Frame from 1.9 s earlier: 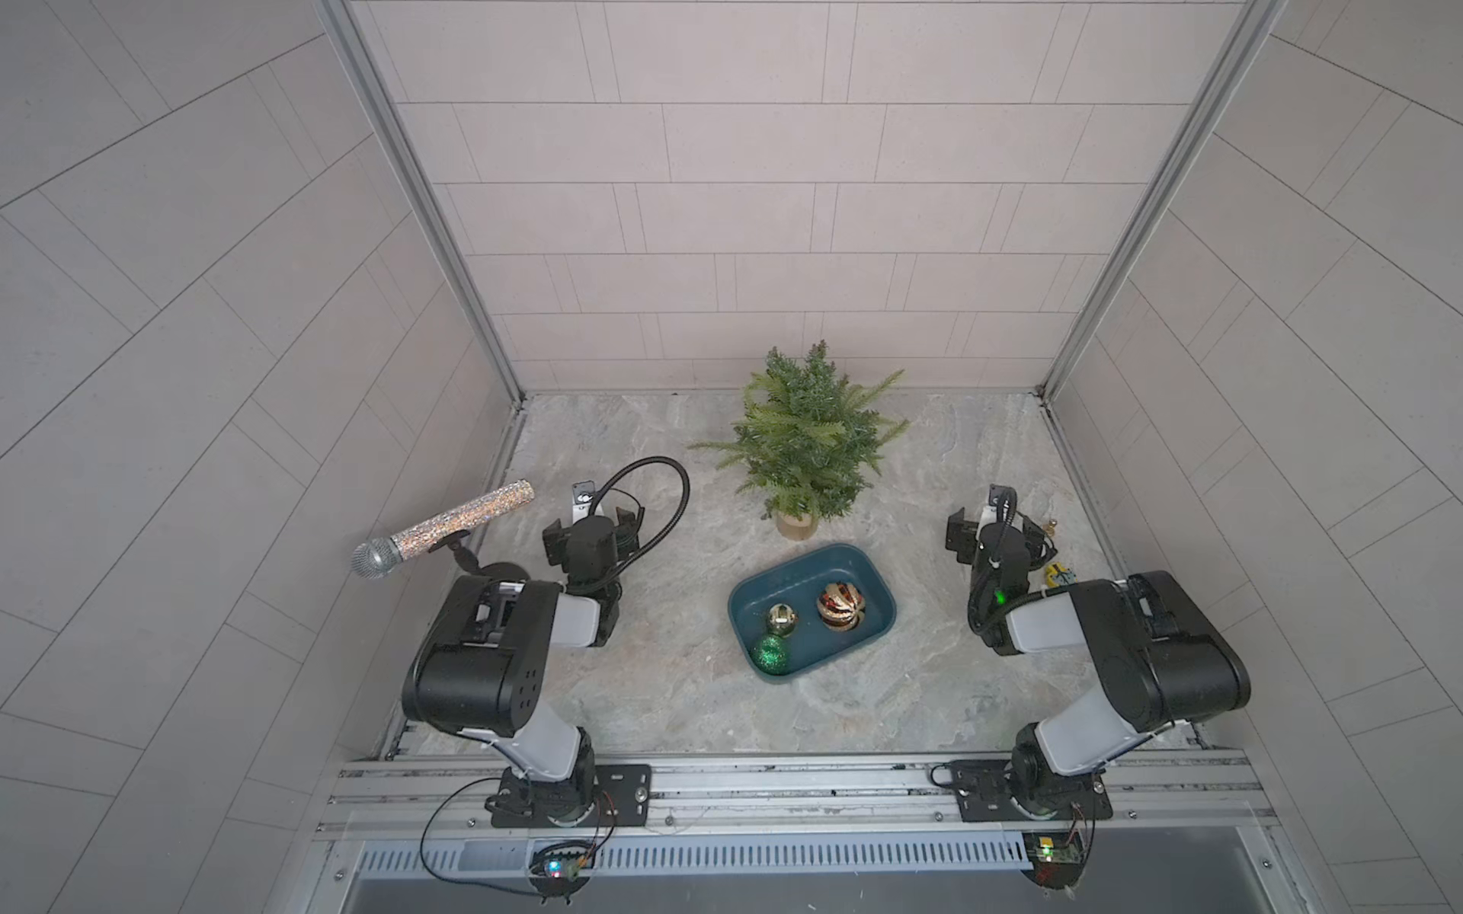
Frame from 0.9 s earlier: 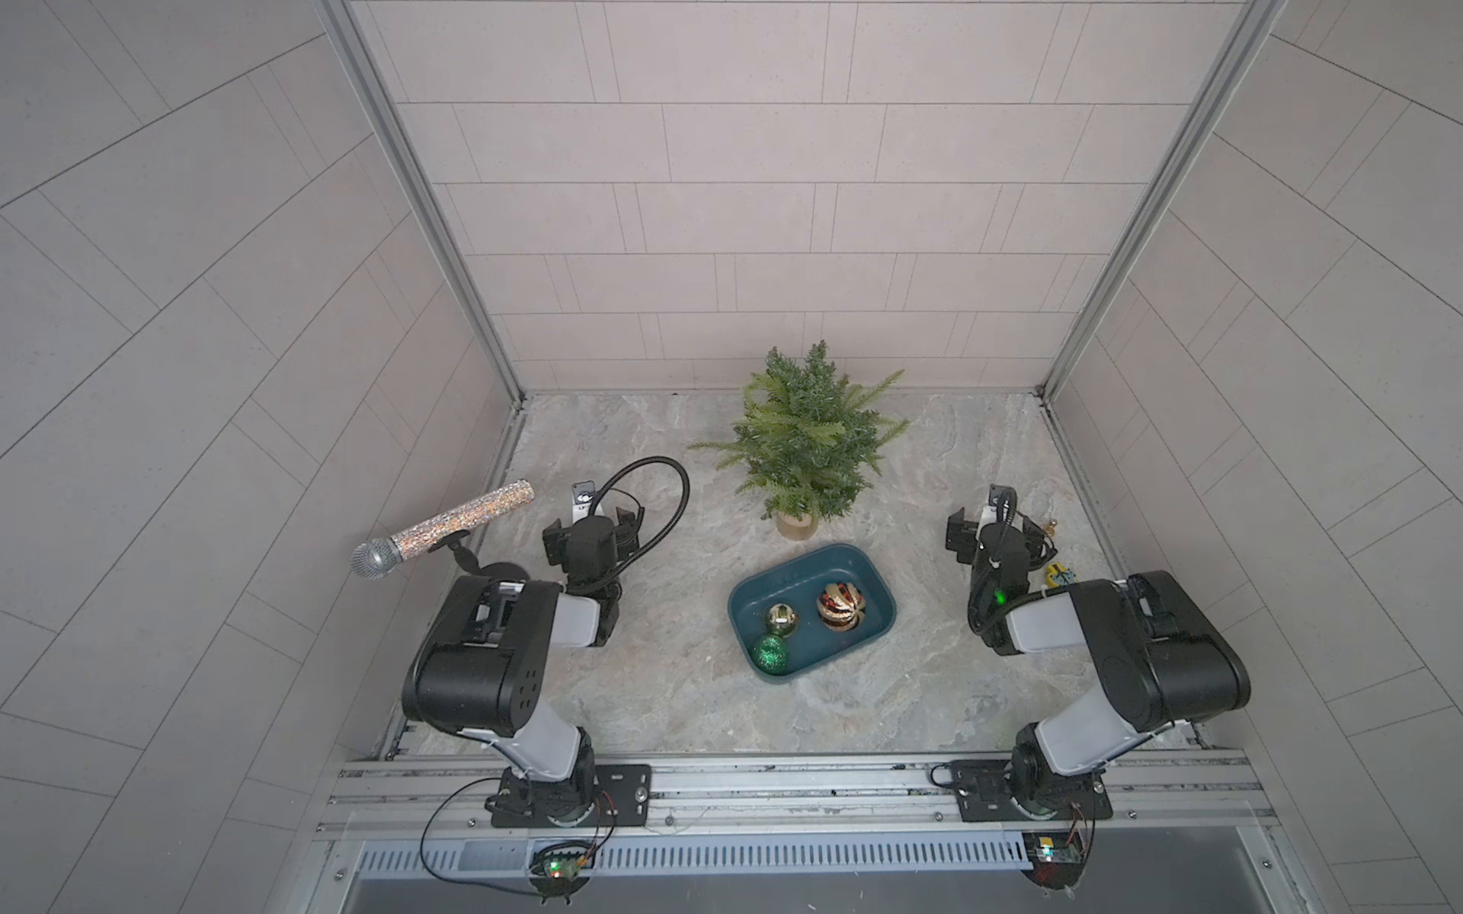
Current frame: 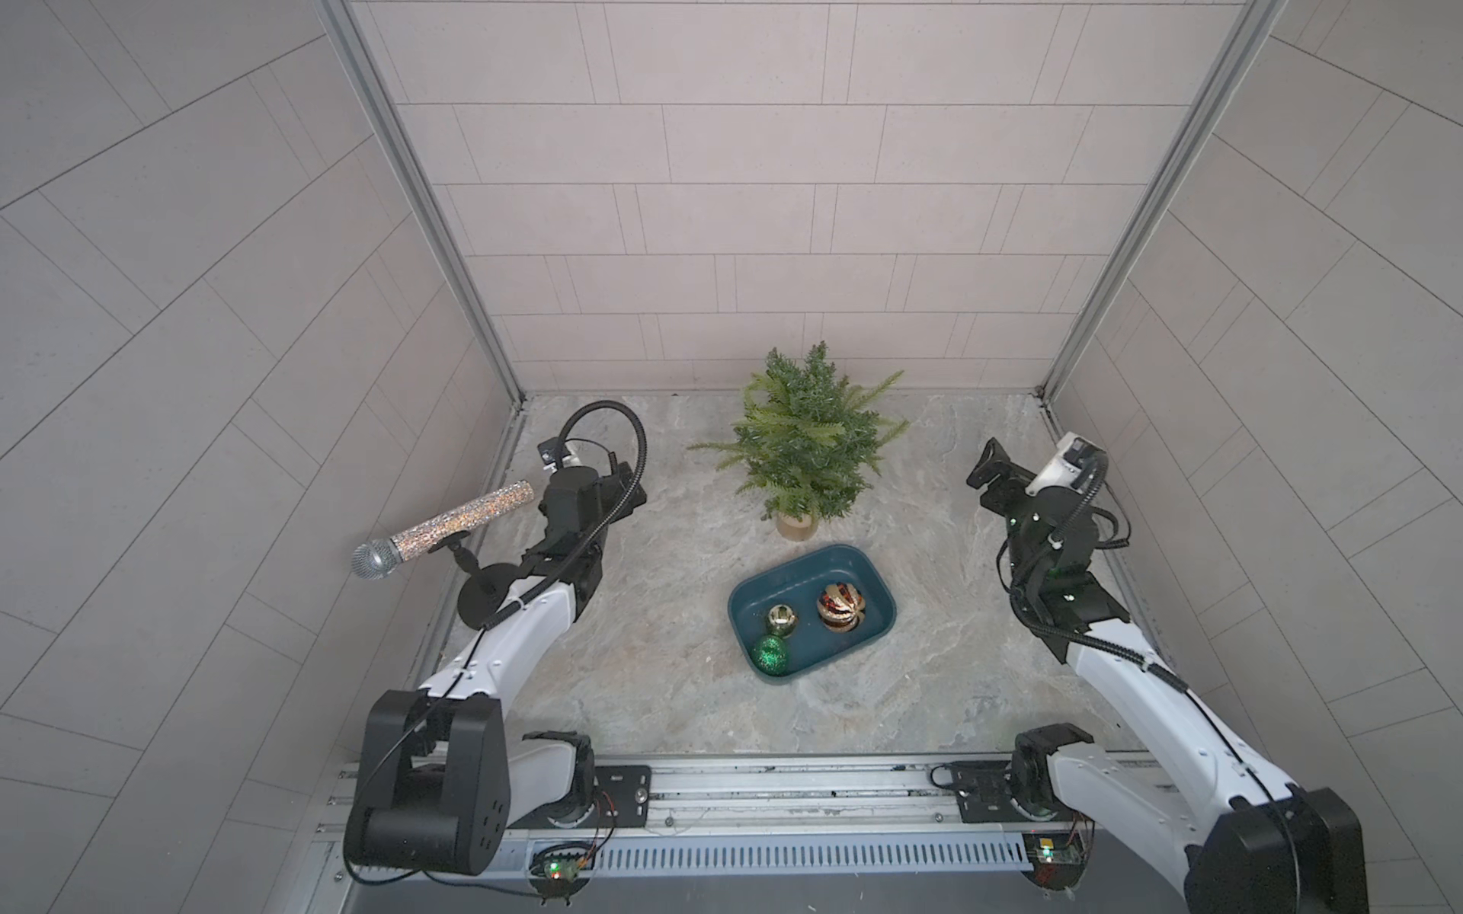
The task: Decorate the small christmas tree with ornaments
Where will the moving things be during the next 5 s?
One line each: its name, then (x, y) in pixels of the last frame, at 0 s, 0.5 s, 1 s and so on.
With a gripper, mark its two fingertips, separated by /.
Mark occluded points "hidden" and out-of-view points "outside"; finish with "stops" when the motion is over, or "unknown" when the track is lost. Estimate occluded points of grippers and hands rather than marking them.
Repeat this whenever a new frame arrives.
red and gold striped ornament: (841, 606) (841, 606) (841, 606) hidden hidden hidden (834, 592) (852, 574) (871, 548) (877, 534) (876, 527)
left gripper: (571, 468)/(619, 455) (636, 519)/(665, 528) (651, 558)/(679, 569) (660, 560)/(685, 570) (668, 562)/(691, 571) (673, 562)/(696, 573) (680, 563)/(703, 574) (714, 544)/(731, 553) (767, 523)/(780, 534) (814, 517)/(823, 527) (826, 519)/(831, 528)
right gripper: (992, 439)/(1036, 466) (905, 532)/(933, 523) (850, 606)/(875, 585) (833, 613)/(860, 586) (815, 620)/(844, 587) (815, 622)/(841, 587) (815, 608)/(841, 580) (832, 585)/(856, 562) (849, 561)/(868, 542) (853, 546)/(869, 530) (851, 540)/(867, 524)

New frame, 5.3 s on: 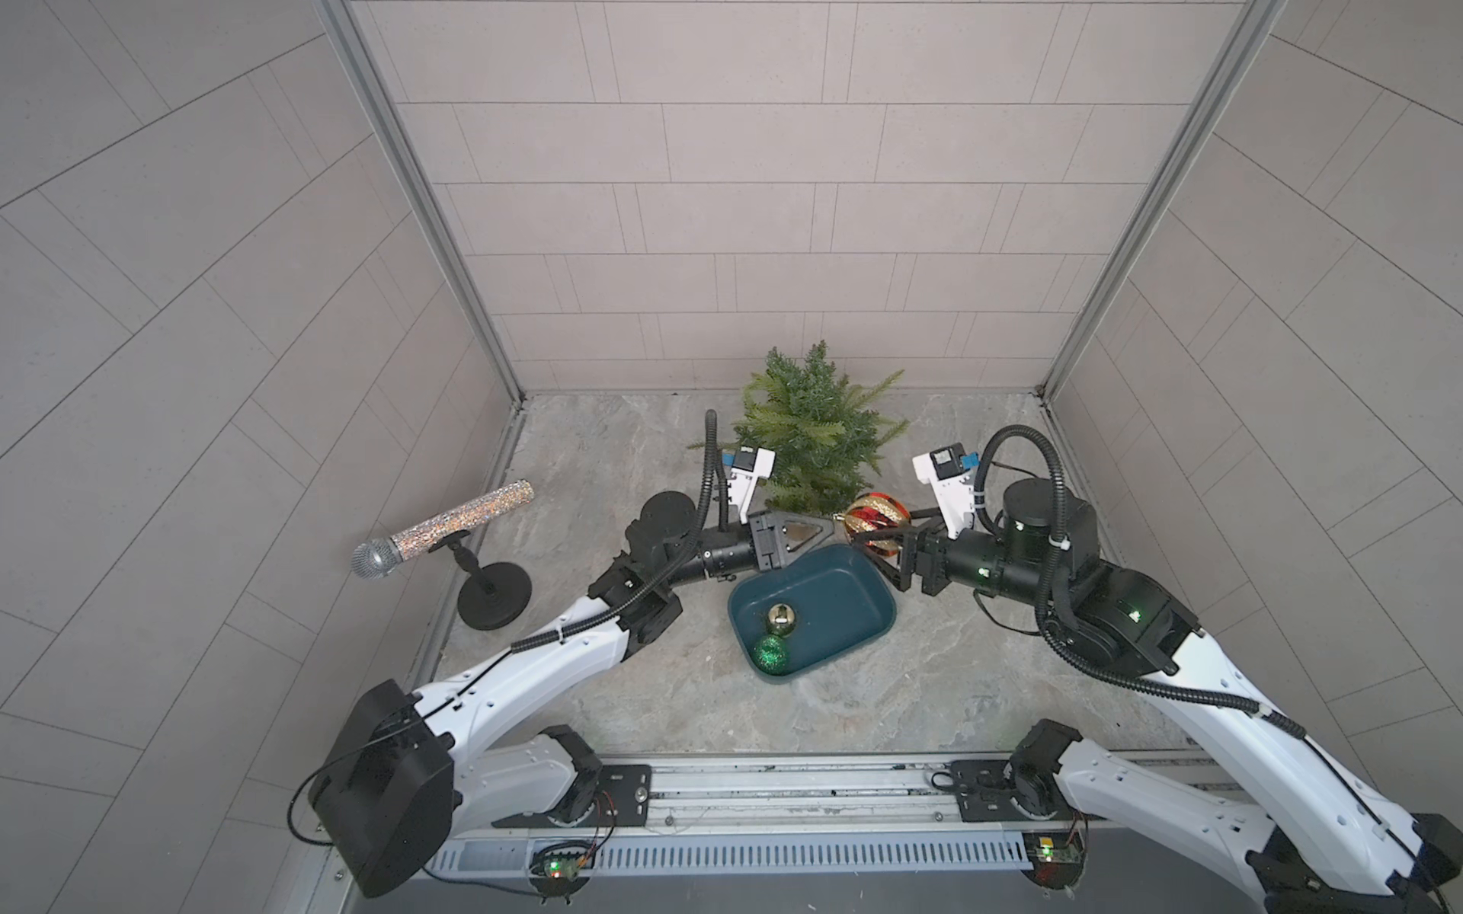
red and gold striped ornament: (875, 523) (881, 518) (872, 511) (869, 507) (868, 508) (864, 512) (862, 512) (868, 504) (875, 494) (885, 475) (889, 459)
left gripper: (827, 521)/(832, 530) (815, 518)/(821, 527) (820, 511)/(827, 520) (824, 508)/(831, 517) (818, 513)/(825, 522) (816, 507)/(821, 516) (818, 507)/(821, 514) (813, 510)/(816, 514) (815, 499)/(816, 501) (822, 476)/(822, 478) (829, 457)/(829, 459)
right gripper: (850, 537)/(866, 521) (854, 531)/(870, 518) (845, 525)/(861, 511) (842, 521)/(857, 510) (843, 522)/(859, 510) (841, 526)/(857, 512) (841, 523)/(857, 512) (846, 516)/(862, 504) (852, 507)/(867, 495) (861, 488)/(876, 477) (864, 471)/(880, 461)

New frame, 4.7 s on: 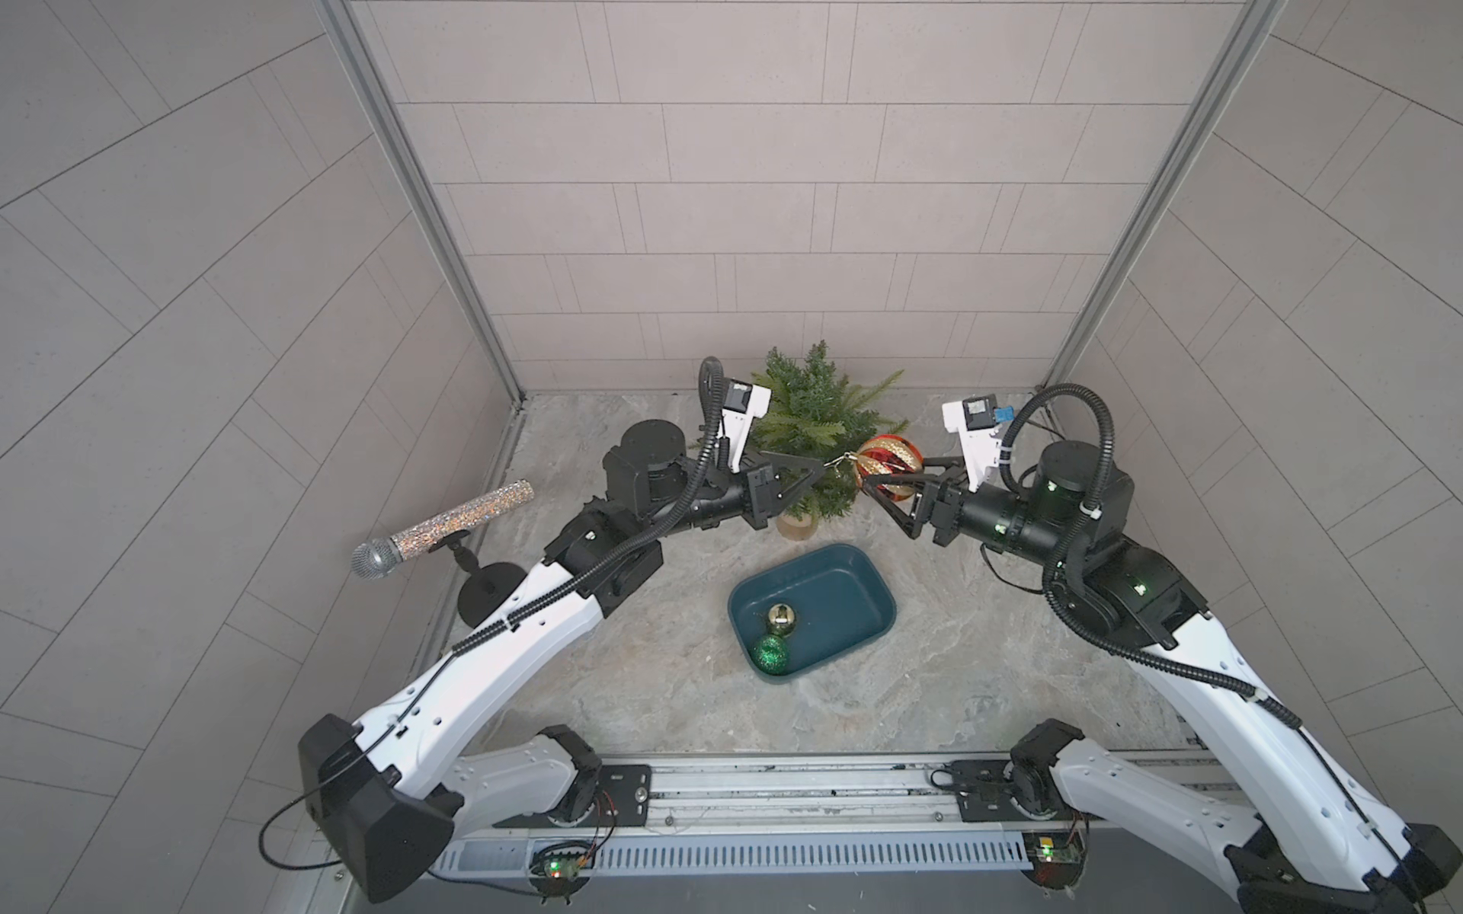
red and gold striped ornament: (889, 464) (889, 455) (891, 445) (892, 436) (890, 429) (895, 436) (897, 441) (892, 439) (887, 439) (882, 443) (880, 449)
left gripper: (825, 464)/(825, 466) (832, 450)/(832, 452) (834, 439)/(834, 441) stops
right gripper: (864, 478)/(880, 466) (864, 466)/(880, 457) (864, 457)/(880, 447) (864, 447)/(880, 438) (862, 440)/(878, 431) (866, 448)/(882, 439) (867, 452)/(883, 443) (863, 450)/(879, 441) (857, 449)/(873, 440) stops

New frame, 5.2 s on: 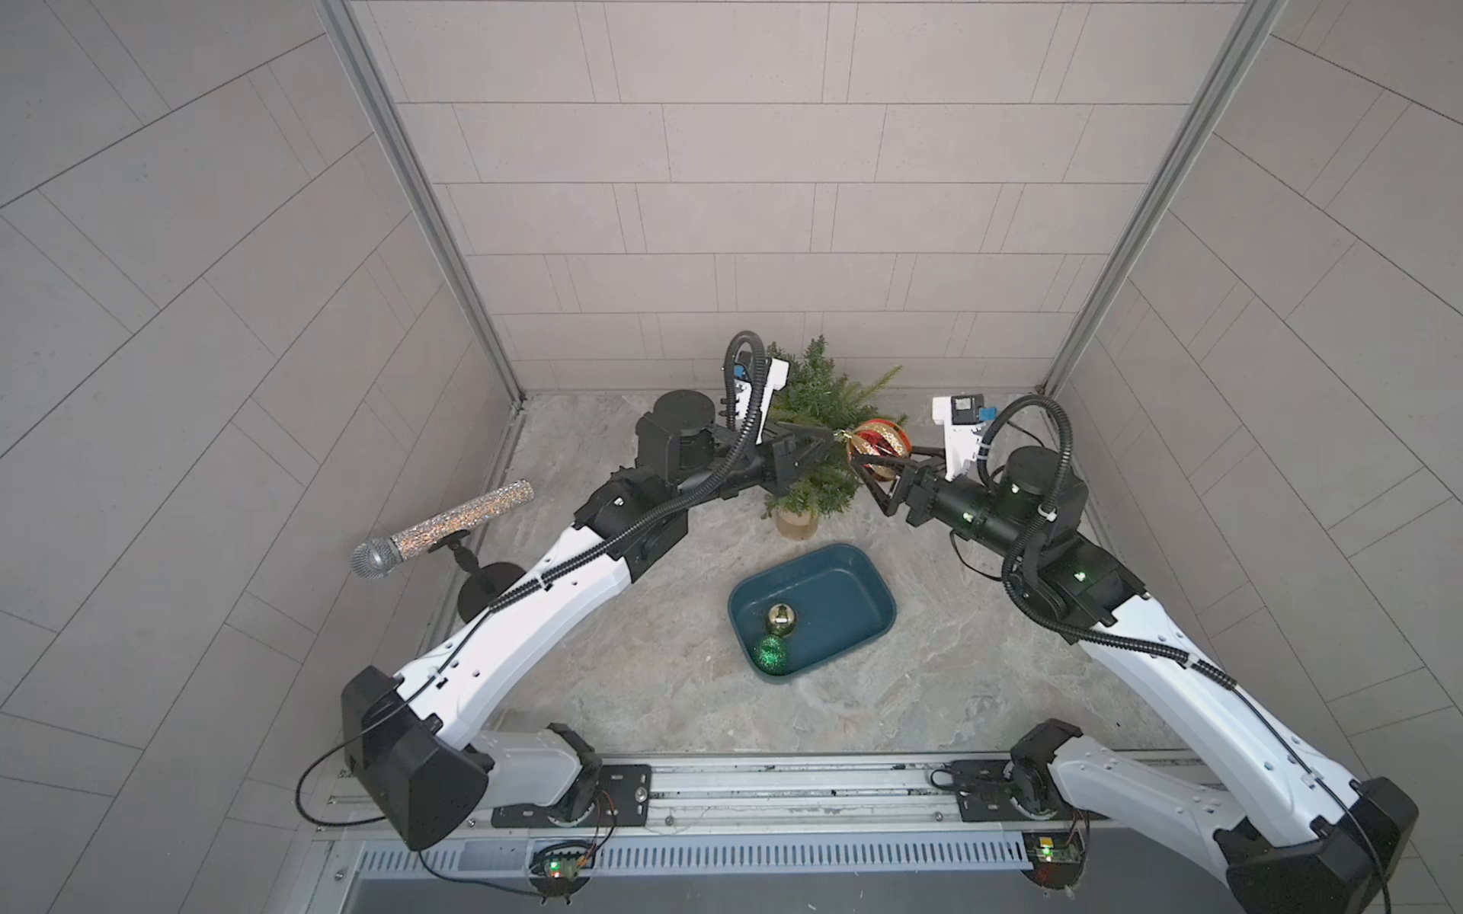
red and gold striped ornament: (880, 450) (882, 448) (882, 449) (882, 451) (880, 455) (880, 455) (876, 462) (873, 470) (825, 481) (841, 491) (832, 494)
left gripper: (837, 434)/(837, 436) (830, 428)/(834, 436) (818, 422)/(826, 436) (822, 425)/(830, 438) (826, 428)/(842, 437) (817, 434)/(834, 443) (819, 431)/(834, 440) (821, 430)/(834, 439) (819, 430)/(833, 439) (805, 432)/(825, 443) (791, 448)/(821, 459)
right gripper: (853, 457)/(869, 450) (855, 455)/(871, 448) (855, 455)/(871, 449) (855, 455)/(871, 450) (855, 459)/(871, 452) (854, 459)/(871, 453) (853, 463)/(871, 458) (853, 468)/(871, 463) (854, 472)/(881, 467) (864, 480)/(892, 473) (875, 507)/(910, 498)

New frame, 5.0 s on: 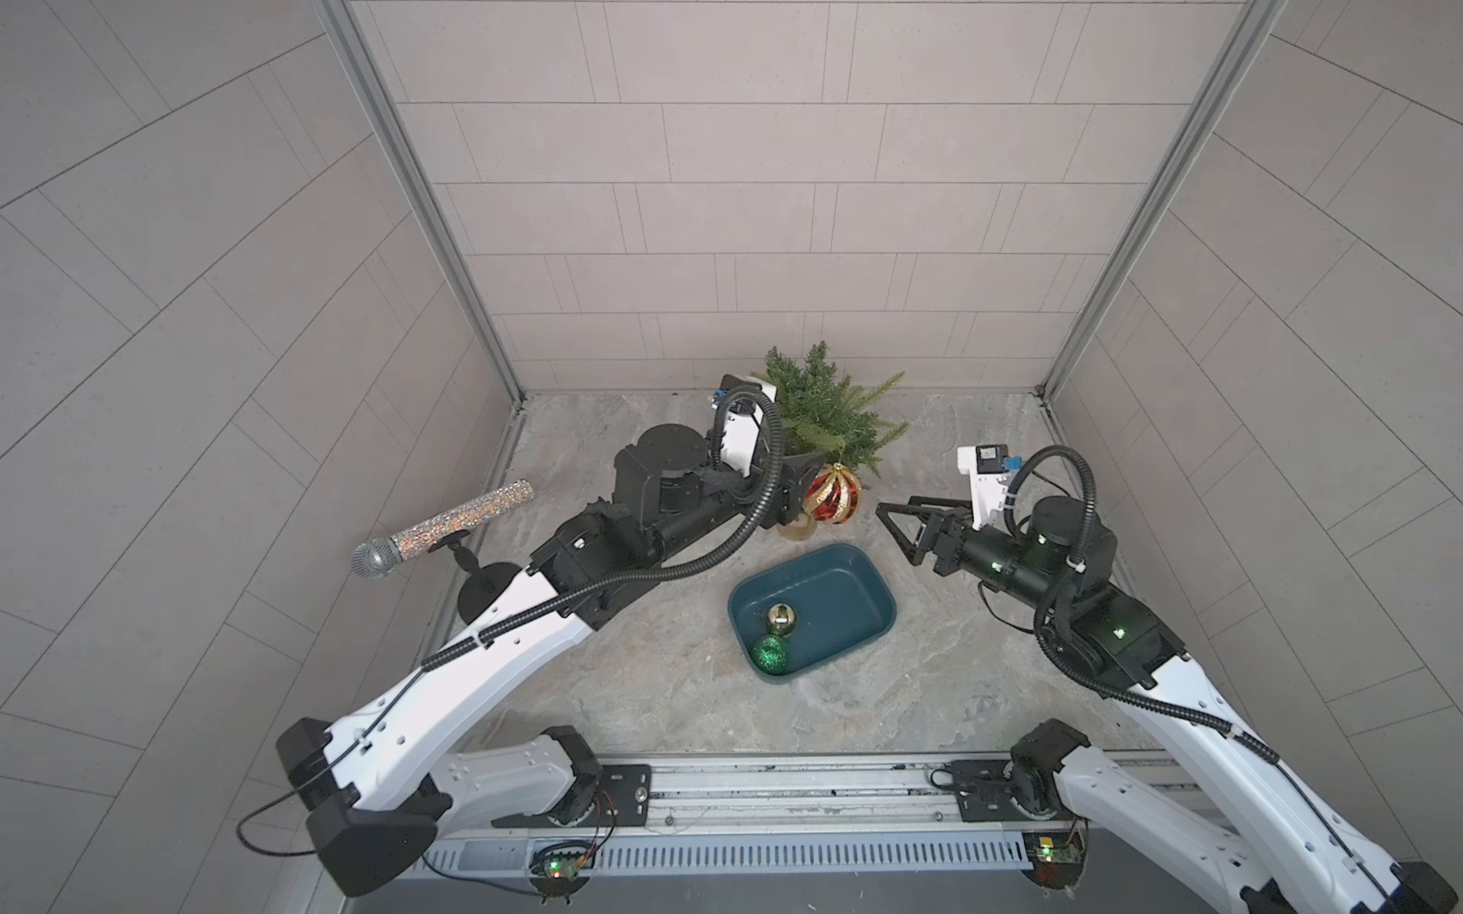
small gold ornament: (782, 617) (782, 617) (782, 617) (782, 617) hidden hidden hidden hidden hidden hidden (765, 515)
left gripper: (791, 448)/(821, 459) (734, 522)/(766, 534) (732, 573)/(763, 589) (755, 599)/(783, 619) (770, 606)/(793, 631) (775, 606)/(793, 631) (777, 606)/(791, 631) (773, 602)/(788, 627) (766, 597)/(784, 620) (758, 562)/(779, 578) (763, 507)/(782, 515)
right gripper: (875, 507)/(910, 498) (890, 550)/(926, 541) (891, 586)/(927, 578) (889, 594)/(923, 587) (889, 594)/(923, 587) (889, 594)/(923, 587) (889, 594)/(923, 587) (889, 589)/(923, 582) (889, 583)/(923, 576) (889, 552)/(922, 542) (875, 507)/(901, 494)

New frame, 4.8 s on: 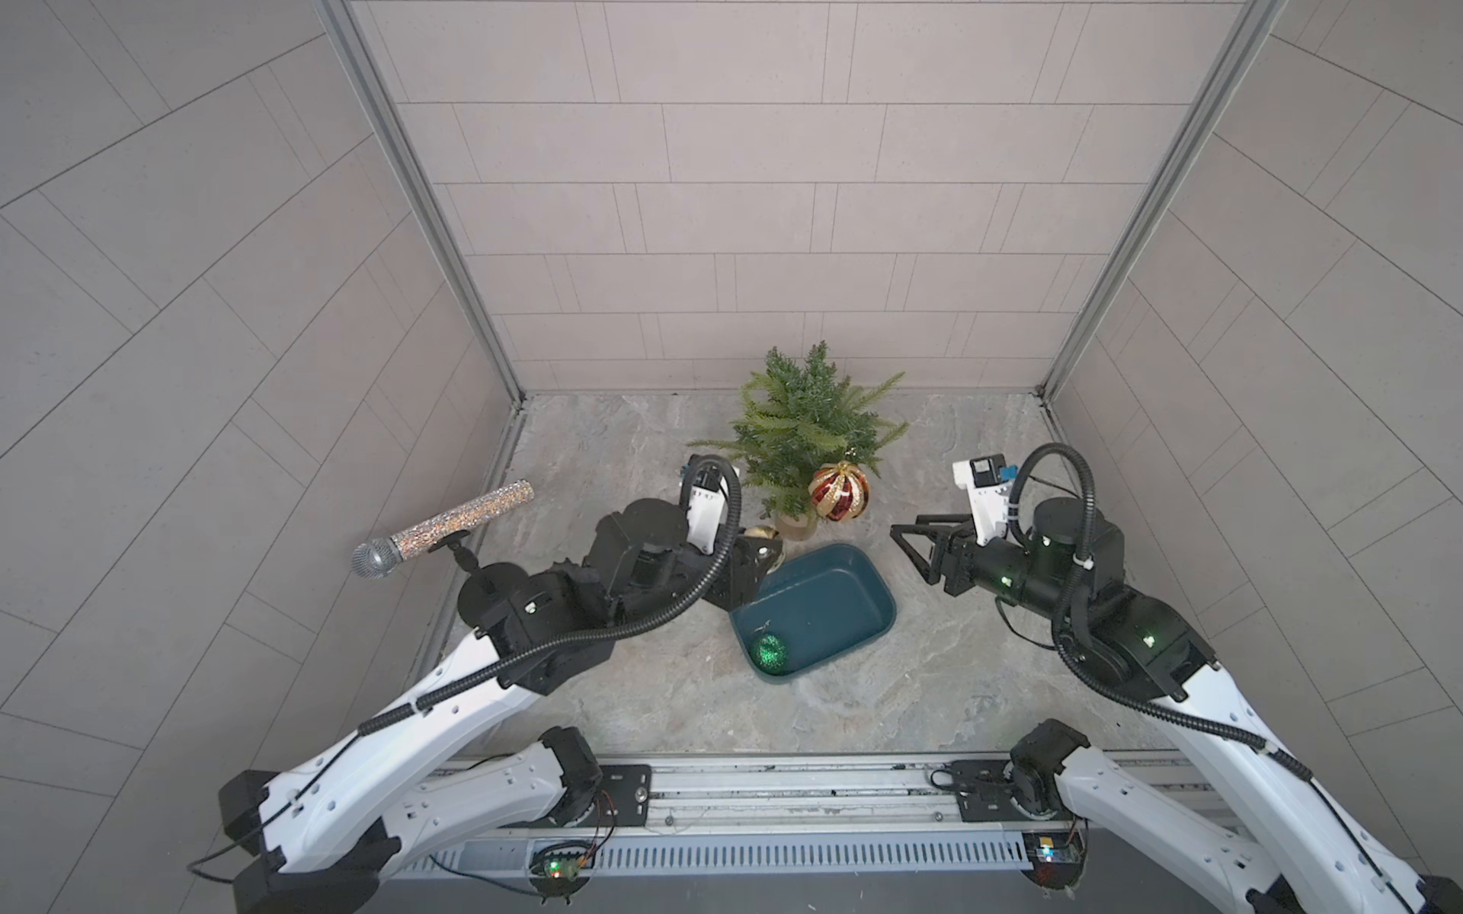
small gold ornament: (761, 546) (770, 468) (759, 414) (758, 414) (757, 414) (757, 414) (742, 414) (728, 418) (722, 427) stops
left gripper: (757, 537)/(779, 548) (773, 462)/(786, 466) (764, 411)/(768, 400) (762, 411)/(766, 400) (761, 411)/(763, 400) (759, 411)/(761, 400) (745, 411)/(747, 400) (730, 416)/(733, 404) (722, 424)/(725, 413) stops
right gripper: (889, 528)/(919, 516) (853, 475)/(873, 462) (807, 448)/(827, 427) (799, 434)/(816, 416) (790, 420)/(805, 404) (782, 407)/(793, 393) (773, 401)/(780, 392) (764, 401)/(768, 395) (755, 410)/(761, 405) (760, 418)/(769, 412) (764, 423)/(775, 416)

